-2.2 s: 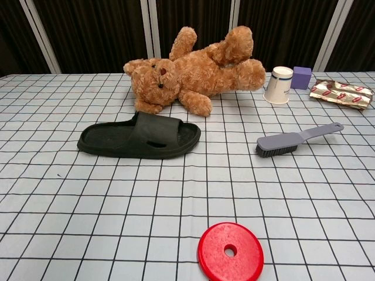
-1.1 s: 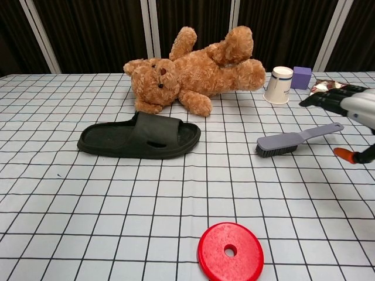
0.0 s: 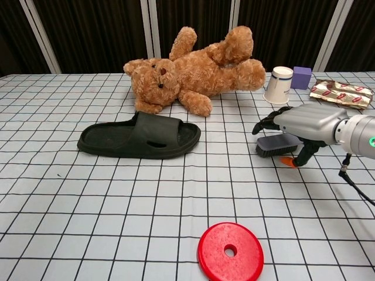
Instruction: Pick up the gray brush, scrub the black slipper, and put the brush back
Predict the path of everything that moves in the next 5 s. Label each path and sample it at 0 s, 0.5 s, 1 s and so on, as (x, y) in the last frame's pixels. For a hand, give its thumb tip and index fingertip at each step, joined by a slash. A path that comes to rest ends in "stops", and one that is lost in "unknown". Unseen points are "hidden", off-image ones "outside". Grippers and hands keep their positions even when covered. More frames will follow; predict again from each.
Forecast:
gray brush: (295, 140) (296, 140) (296, 140) (296, 139) (296, 142) (288, 132) (261, 124) (229, 117) (199, 110) (184, 110) (170, 117)
left robot hand: outside outside outside outside outside outside outside (65, 160)/(96, 124) (67, 165)/(96, 131) (68, 165)/(99, 133) (70, 166)/(100, 133)
right robot hand: (281, 159)/(253, 133) (279, 154)/(260, 139) (279, 152)/(262, 139) (281, 152)/(266, 140) (278, 153)/(266, 139) (270, 142)/(257, 127) (243, 134)/(230, 118) (212, 127)/(199, 109) (181, 120)/(170, 101) (162, 115)/(154, 96) (149, 121)/(143, 103)

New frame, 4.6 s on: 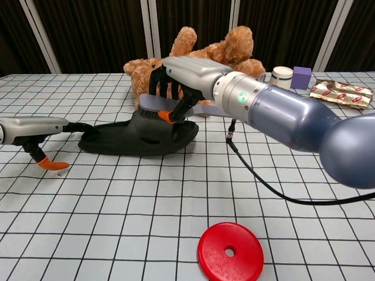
gray brush: (181, 110) (168, 119) (161, 125) (180, 122) (177, 121) (161, 128) (173, 128) (196, 118) (227, 102) (285, 118) (304, 152)
black slipper: (139, 135) (139, 136) (139, 137) (141, 137) (141, 137) (140, 138) (139, 136) (142, 133) (146, 133) stops
left robot hand: (69, 165)/(99, 133) (70, 166)/(100, 133) (71, 166)/(100, 133) (70, 166)/(100, 133) (72, 167)/(102, 134) (72, 167)/(102, 134) (70, 167)/(100, 134) (70, 167)/(102, 132) (57, 166)/(94, 113) (19, 151)/(52, 80) outside
right robot hand: (159, 114)/(152, 95) (146, 123)/(140, 105) (141, 131)/(135, 112) (160, 127)/(155, 109) (157, 127)/(152, 109) (141, 134)/(136, 115) (152, 133)/(147, 116) (174, 124)/(170, 106) (205, 108)/(201, 90) (264, 124)/(258, 106) (283, 158)/(269, 136)

